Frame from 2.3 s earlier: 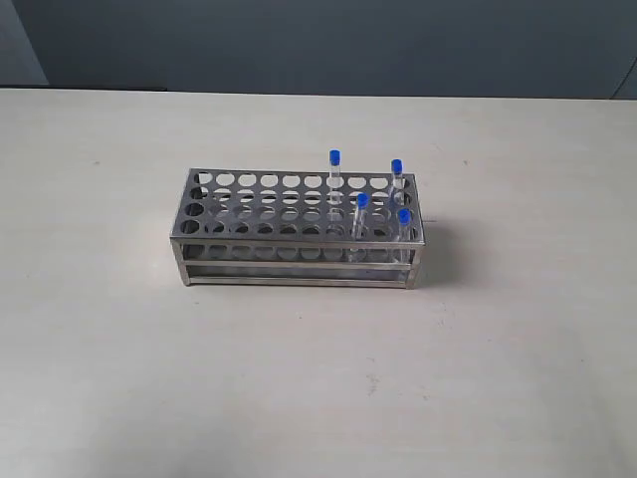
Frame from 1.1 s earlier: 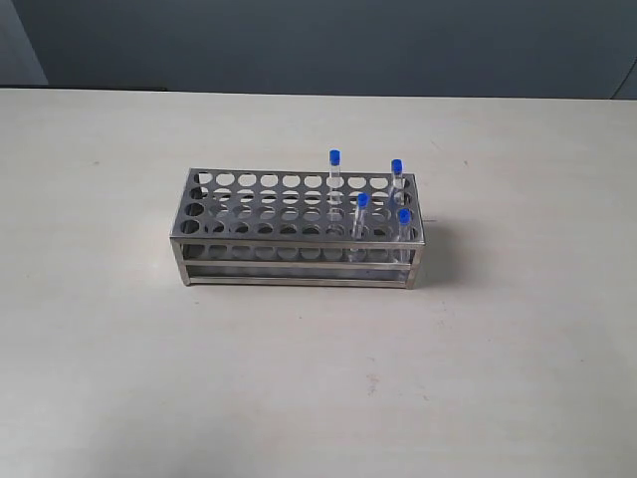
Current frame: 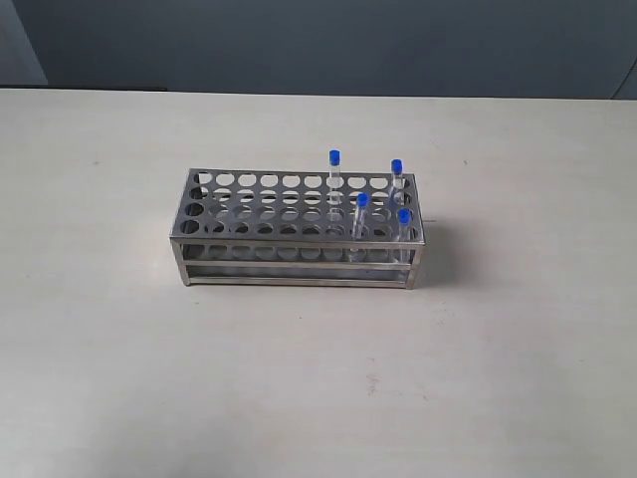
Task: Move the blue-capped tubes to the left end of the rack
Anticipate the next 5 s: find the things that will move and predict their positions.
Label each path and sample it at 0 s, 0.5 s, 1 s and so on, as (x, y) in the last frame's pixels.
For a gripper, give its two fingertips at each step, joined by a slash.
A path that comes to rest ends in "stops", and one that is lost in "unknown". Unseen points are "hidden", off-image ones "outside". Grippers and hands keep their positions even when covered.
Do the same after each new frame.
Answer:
blue-capped clear tube: (402, 242) (402, 242) (402, 242) (402, 242) (402, 242) (402, 242) (402, 242) (403, 242) (407, 231) (415, 204) (422, 177)
robot's right gripper: outside outside (519, 186)/(523, 185) (391, 202)/(417, 186) (378, 226)/(405, 209) (384, 219)/(394, 214) (385, 218)/(394, 213) (376, 213)/(401, 200) (380, 229)/(401, 219) (393, 211)/(405, 205) (409, 155)/(422, 149)

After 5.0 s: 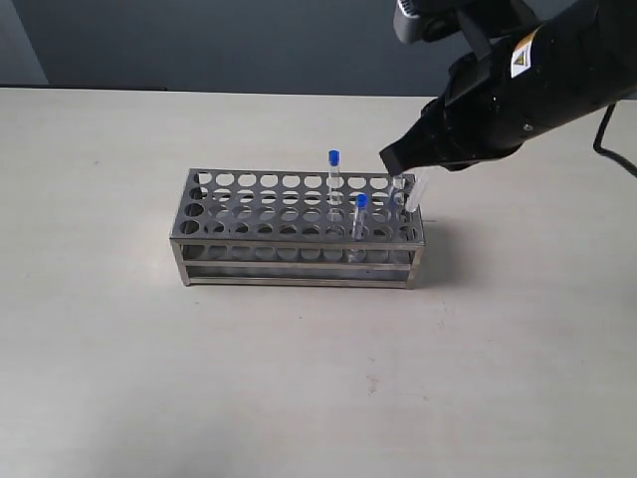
blue-capped clear tube: (422, 177) (382, 131) (271, 139) (207, 129) (208, 150) (209, 167) (197, 160) (192, 156) (196, 159) (202, 174) (204, 188)
robot's right gripper: (409, 155)/(422, 149) (368, 101)/(382, 95) (246, 128)/(257, 120) (184, 115)/(193, 105) (183, 132)/(191, 122) (187, 148)/(195, 138) (176, 140)/(184, 130) (178, 162)/(186, 152) (164, 130)/(172, 120) (173, 155)/(181, 146) (179, 176)/(190, 166)

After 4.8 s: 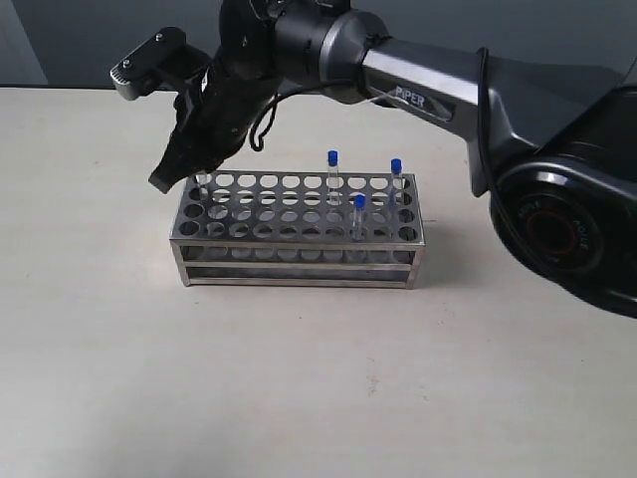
blue-capped clear tube: (358, 228) (358, 228) (358, 228) (358, 228) (358, 228) (358, 228) (358, 228) (358, 228) (357, 151) (277, 157) (196, 162)
robot's right gripper: (180, 174)/(188, 166) (171, 186)/(199, 164) (167, 139)/(199, 118) (189, 119)/(220, 100) (310, 198)/(339, 175) (329, 197)/(356, 175) (337, 207)/(363, 189) (346, 212)/(356, 205) (343, 138)/(355, 130) (213, 119)/(224, 112) (175, 149)/(186, 142)

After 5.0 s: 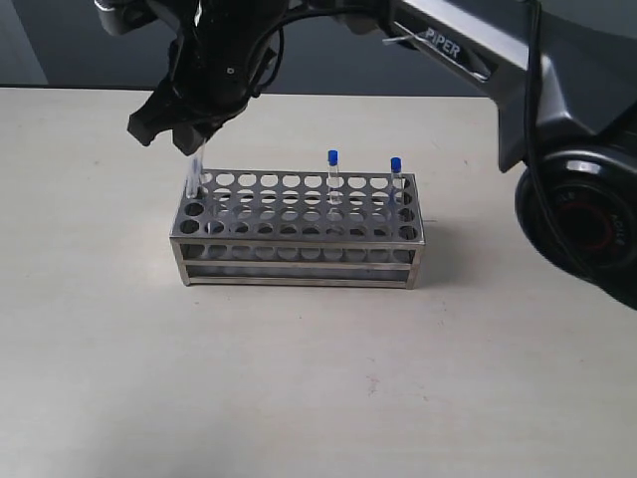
blue-capped clear tube: (196, 162) (199, 169) (205, 155) (200, 150) (200, 151) (201, 155) (192, 131) (214, 150) (221, 175) (218, 178) (210, 180)
robot's right gripper: (175, 149)/(186, 142) (181, 169)/(192, 163) (192, 156)/(202, 149) (191, 148)/(202, 140) (175, 135)/(187, 128) (184, 154)/(196, 148) (168, 126)/(179, 115) (197, 158)/(205, 145) (217, 176)/(223, 164) (207, 181)/(214, 169) (204, 187)/(210, 176)

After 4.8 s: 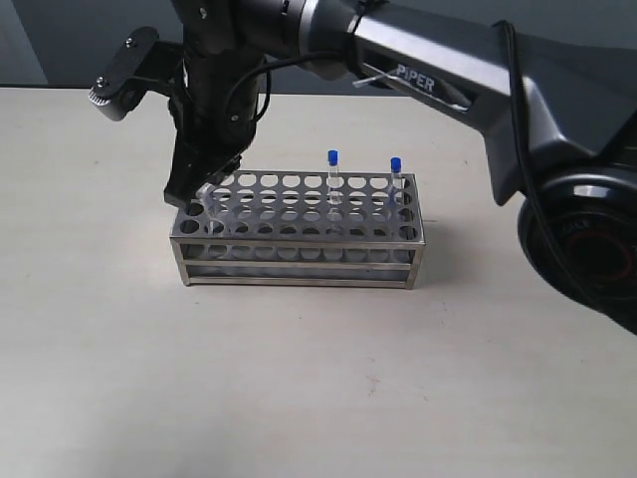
blue-capped clear tube: (213, 180) (206, 180) (199, 179) (192, 179) (198, 192) (201, 202) stops
robot's right gripper: (206, 184)/(212, 172) (202, 190)/(209, 179) (183, 182)/(190, 171) (166, 180)/(174, 170) (157, 177)/(165, 168) (175, 188)/(184, 179) (173, 192)/(196, 171) (202, 154)/(227, 132) (306, 124)/(333, 111) (293, 144)/(319, 134) (306, 141)/(332, 129)

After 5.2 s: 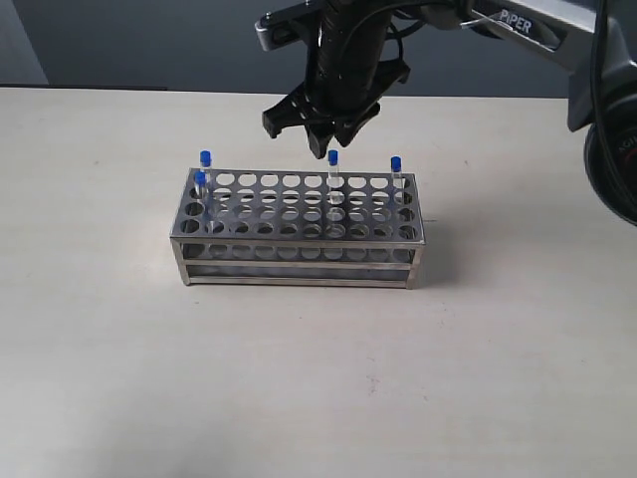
blue-capped clear tube: (334, 184) (335, 184) (335, 180) (334, 164) (317, 119) (242, 165) (198, 188) (193, 190) (195, 213) (196, 219) (196, 219)
robot's right gripper: (311, 158)/(337, 147) (323, 162)/(347, 151) (319, 176)/(337, 168) (320, 146)/(331, 141) (300, 83)/(312, 78) (186, 164)/(198, 156) (149, 140)/(162, 131) (166, 164)/(176, 155) (173, 200)/(183, 191) (172, 207)/(182, 198) (171, 219)/(196, 196)

